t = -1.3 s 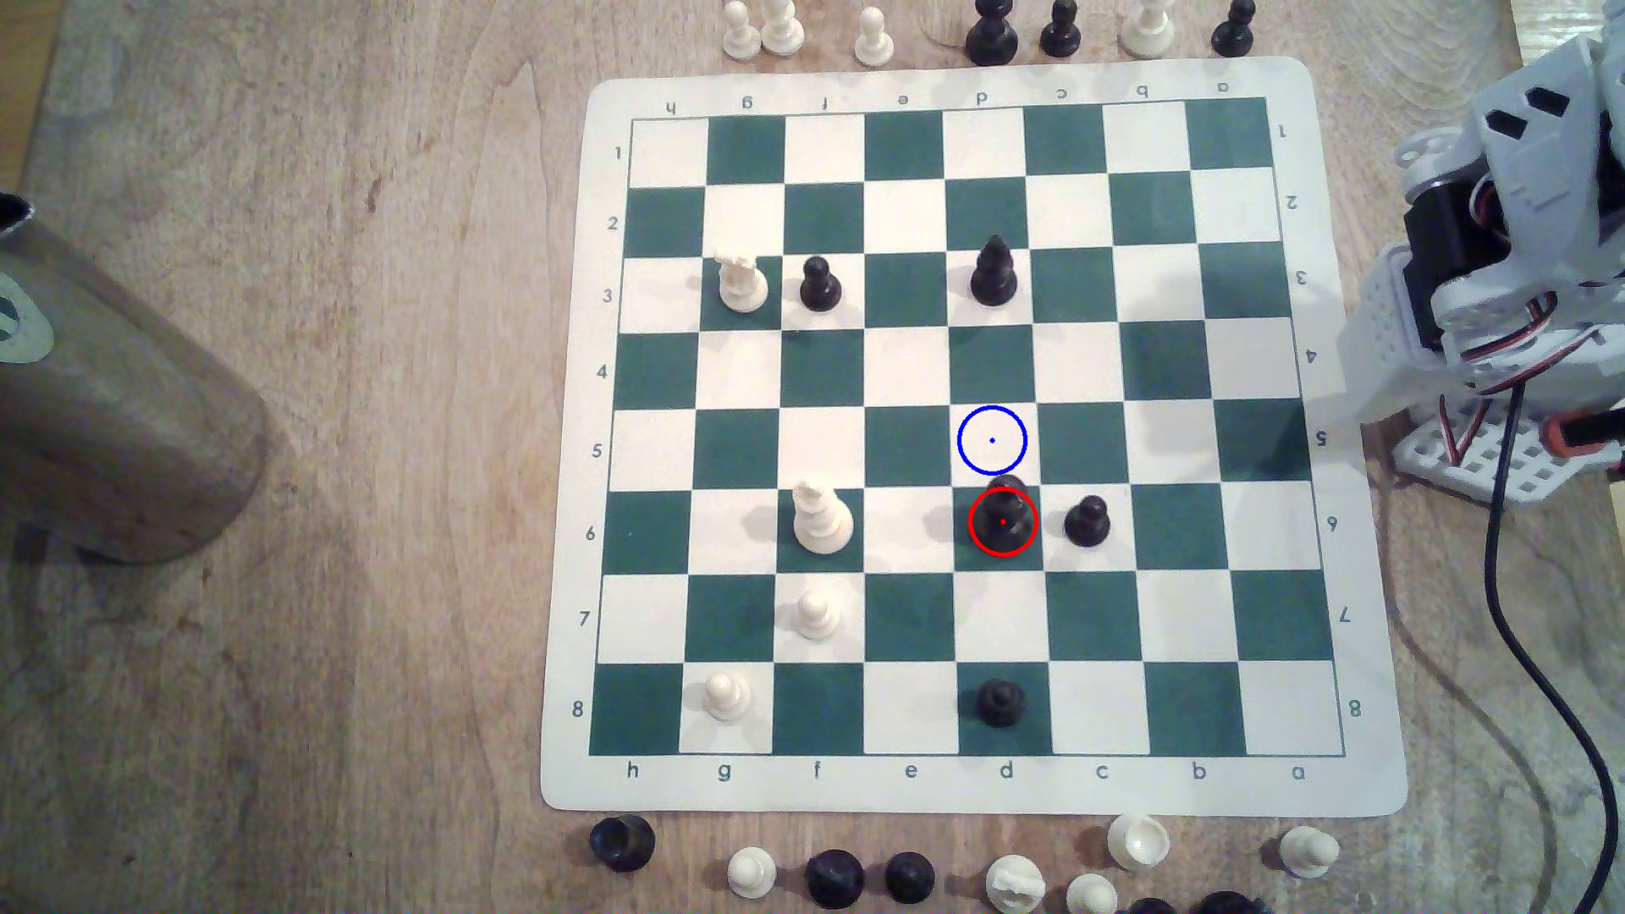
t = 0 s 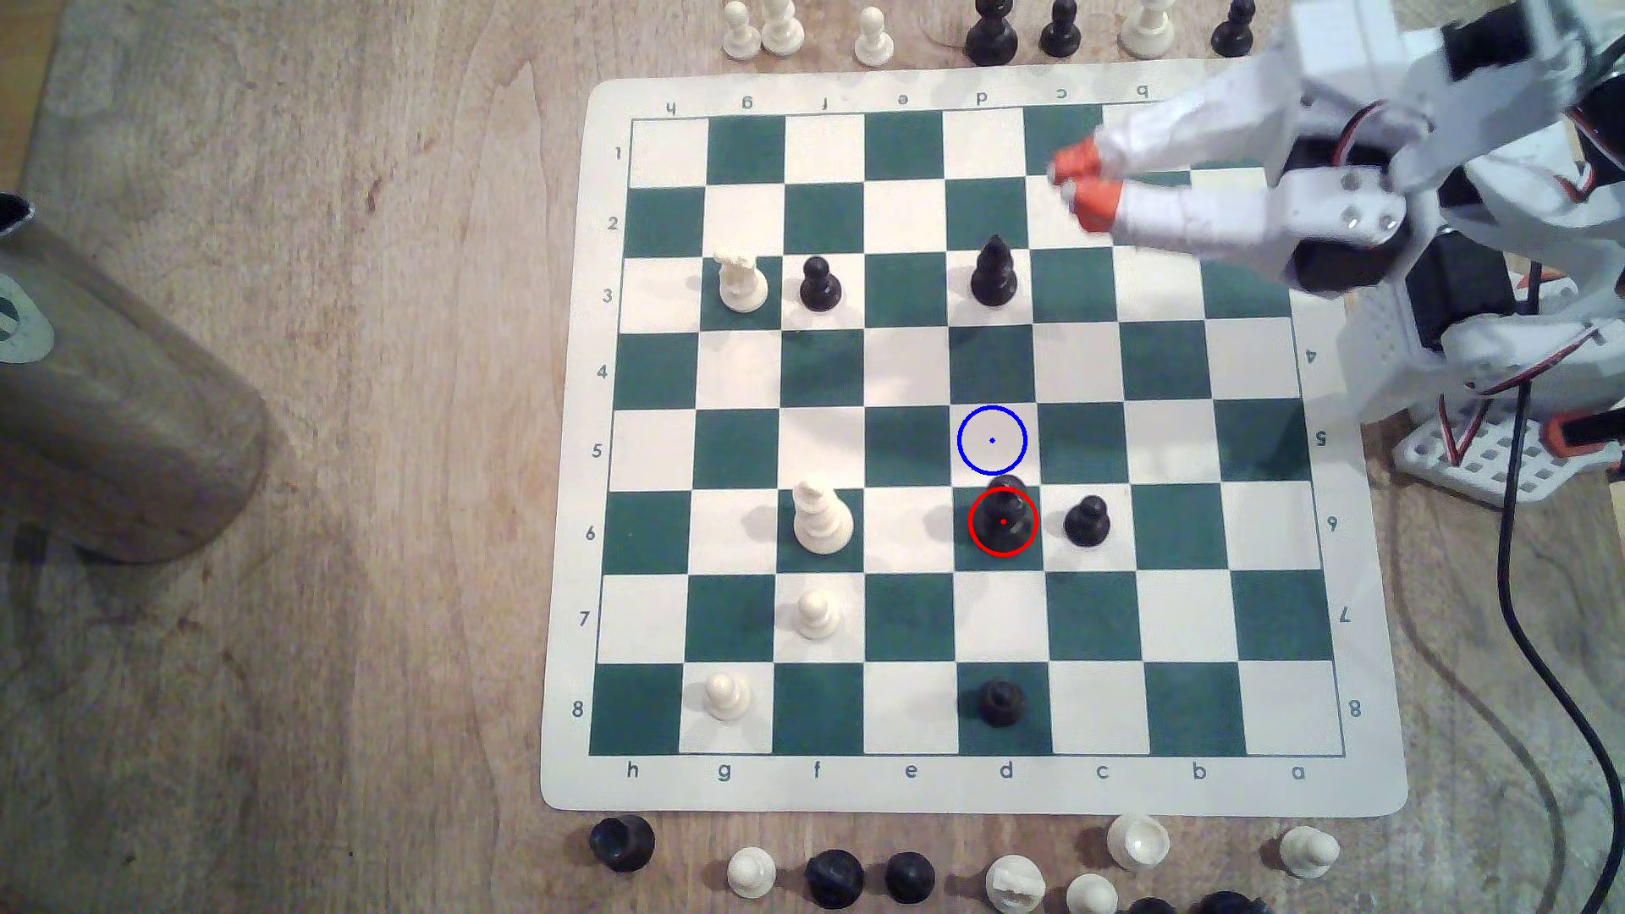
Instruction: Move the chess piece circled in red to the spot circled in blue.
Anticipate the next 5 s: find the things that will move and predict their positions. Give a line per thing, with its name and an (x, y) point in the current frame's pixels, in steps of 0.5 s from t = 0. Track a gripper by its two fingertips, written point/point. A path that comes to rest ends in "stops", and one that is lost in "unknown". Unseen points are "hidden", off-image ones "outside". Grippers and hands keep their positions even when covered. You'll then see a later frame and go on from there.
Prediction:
black chess piece: (1003, 515) (1003, 515) (1003, 515) (1003, 515) (1003, 515) (1004, 515) (1008, 513) (1012, 512) (1013, 500) (1002, 447) (980, 416)
gripper: (1067, 255)/(1066, 254) (1087, 388)/(1074, 355) (1084, 461)/(1059, 408) (1039, 503)/(1013, 447) (1021, 525)/(1000, 478) (1012, 528)/(995, 489) (1005, 529)/(992, 499) (1009, 536)/(1000, 515) (1038, 515)/(1028, 493) (1032, 449)/(1024, 427) (990, 417)/(984, 395)

